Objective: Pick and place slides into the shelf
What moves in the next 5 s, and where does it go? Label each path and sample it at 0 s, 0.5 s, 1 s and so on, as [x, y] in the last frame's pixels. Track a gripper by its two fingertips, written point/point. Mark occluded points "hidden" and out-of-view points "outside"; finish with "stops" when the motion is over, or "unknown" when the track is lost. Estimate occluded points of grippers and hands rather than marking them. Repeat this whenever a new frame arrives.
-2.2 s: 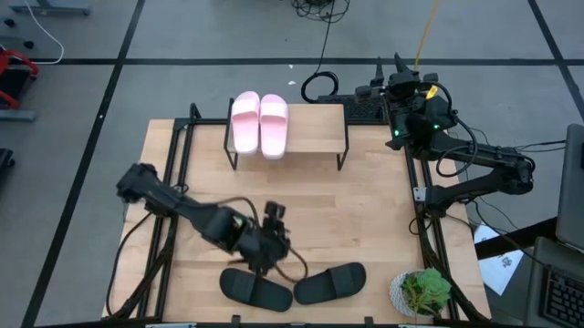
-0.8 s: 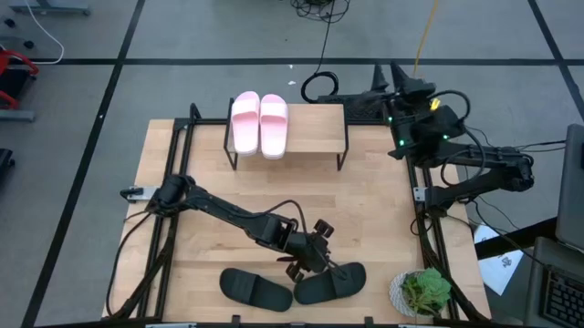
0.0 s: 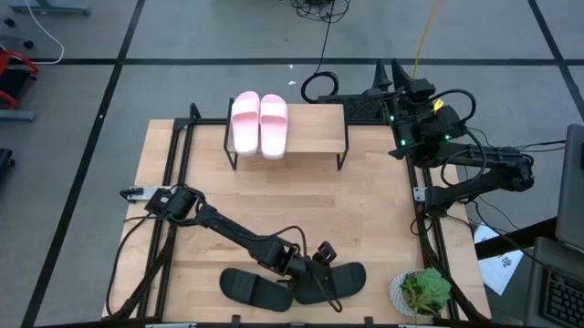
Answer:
black slide sandal: [330, 283] [330, 283] [330, 283] [332, 281] [332, 275] [332, 246] [332, 185] [322, 128] [316, 112] [313, 108] [310, 105]
robot's left gripper: [332, 271]/[325, 278] [332, 270]/[326, 277] [335, 273]/[328, 280] [342, 265]/[337, 272] [338, 269]/[338, 270] [338, 240]/[338, 240] [323, 172]/[323, 172] [304, 107]/[304, 107] [301, 98]/[301, 98] [298, 94]/[298, 94] [300, 93]/[300, 93]
robot's right gripper: [380, 61]/[393, 60] [380, 61]/[392, 60] [380, 61]/[392, 60] [378, 62]/[391, 61] [377, 63]/[390, 62] [378, 62]/[391, 61] [405, 49]/[415, 50] [419, 46]/[428, 47] [381, 66]/[394, 62] [351, 102]/[362, 92] [350, 101]/[361, 92]

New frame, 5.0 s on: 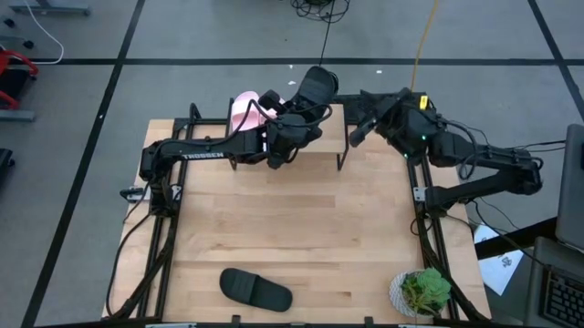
black slide sandal: [310, 105] [310, 104] [316, 109] [316, 114] [314, 105] [313, 96] [316, 96] [319, 96] [320, 97] stops
robot's left gripper: [300, 93]/[300, 93] [300, 92]/[300, 92] [305, 97]/[305, 97] [309, 105]/[309, 105] [297, 84]/[297, 84] [299, 81]/[299, 81] [303, 81]/[303, 81] [306, 81]/[306, 81] stops
robot's right gripper: [349, 101]/[360, 92] [343, 95]/[348, 89] [345, 109]/[348, 100] [347, 115]/[348, 105] [339, 112]/[344, 102] [323, 108]/[330, 98] [328, 103]/[336, 93] [329, 98]/[338, 89] [329, 98]/[338, 89] [330, 97]/[339, 89] [328, 102]/[336, 93]

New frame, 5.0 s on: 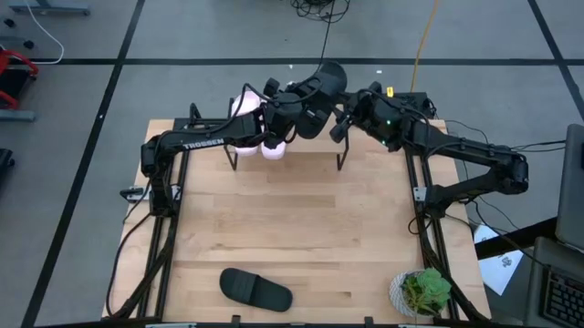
robot's left gripper: [308, 85]/[308, 85] [312, 88]/[312, 88] [312, 88]/[312, 88] [312, 88]/[312, 88] [312, 88]/[312, 88] [310, 87]/[312, 88] [307, 85]/[315, 91] [303, 84]/[316, 93] [297, 81]/[317, 93] [291, 81]/[313, 92] [290, 81]/[313, 92]
robot's right gripper: [328, 102]/[336, 93] [330, 102]/[338, 93] [333, 100]/[341, 92] [337, 96]/[337, 96] [337, 96]/[337, 96] [339, 94]/[339, 94] [339, 93]/[339, 93] [339, 93]/[339, 93] [340, 92]/[340, 92] stops

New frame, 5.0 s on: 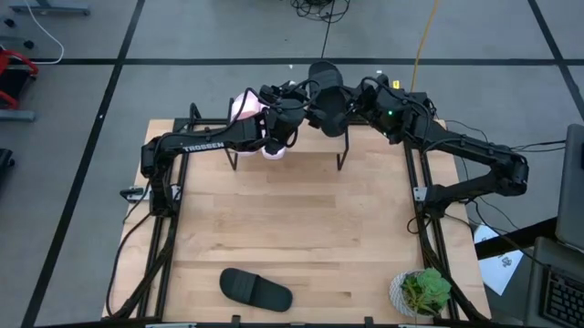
black slide sandal: [328, 98] [328, 97] [331, 94] [323, 101] [326, 108] [327, 113] [328, 118] [326, 120] [327, 122] stops
robot's left gripper: [290, 81]/[313, 92] [284, 82]/[307, 93] [296, 103]/[313, 121] [266, 100]/[284, 116] [255, 98]/[275, 113] [257, 99]/[277, 115] stops
robot's right gripper: [339, 88]/[339, 88] [339, 84]/[339, 84] [342, 78]/[342, 78] [331, 87]/[331, 87] [336, 96]/[336, 96] [337, 107]/[337, 107] [336, 108]/[336, 108] [333, 108]/[333, 108] [337, 113]/[337, 113] stops

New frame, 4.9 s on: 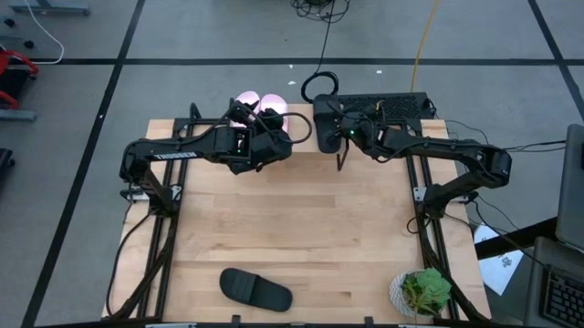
robot's left gripper: [260, 102]/[279, 118] [260, 102]/[280, 117] [265, 103]/[285, 119] [266, 103]/[285, 119] [265, 103]/[285, 119] [266, 103]/[285, 119] [266, 104]/[284, 121] [270, 156]/[280, 179] [271, 222]/[285, 242] [277, 284]/[294, 299] [254, 306]/[273, 314]
robot's right gripper: [339, 115]/[339, 115] [341, 116]/[341, 116] [341, 118]/[341, 118] [339, 121]/[341, 120] [339, 123]/[342, 120] [340, 120]/[347, 116] [339, 116]/[347, 111] [331, 139]/[335, 130] [333, 142]/[336, 132] [347, 154]/[349, 143] [351, 153]/[353, 143]

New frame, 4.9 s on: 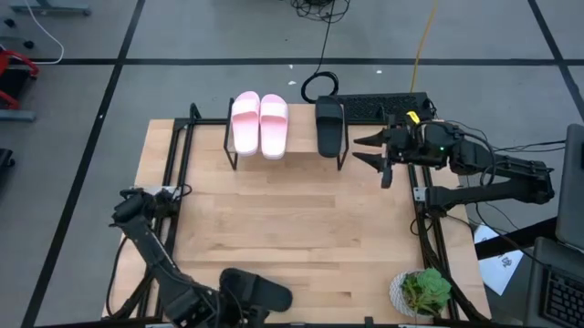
robot's left gripper: [252, 304]/[271, 312] [254, 294]/[275, 303] [266, 289]/[287, 294] [262, 282]/[287, 284] [248, 288]/[273, 291] [246, 290]/[269, 295] [239, 289]/[261, 293] stops
robot's right gripper: [353, 153]/[354, 142] [343, 164]/[345, 154] [344, 158]/[346, 148] stops

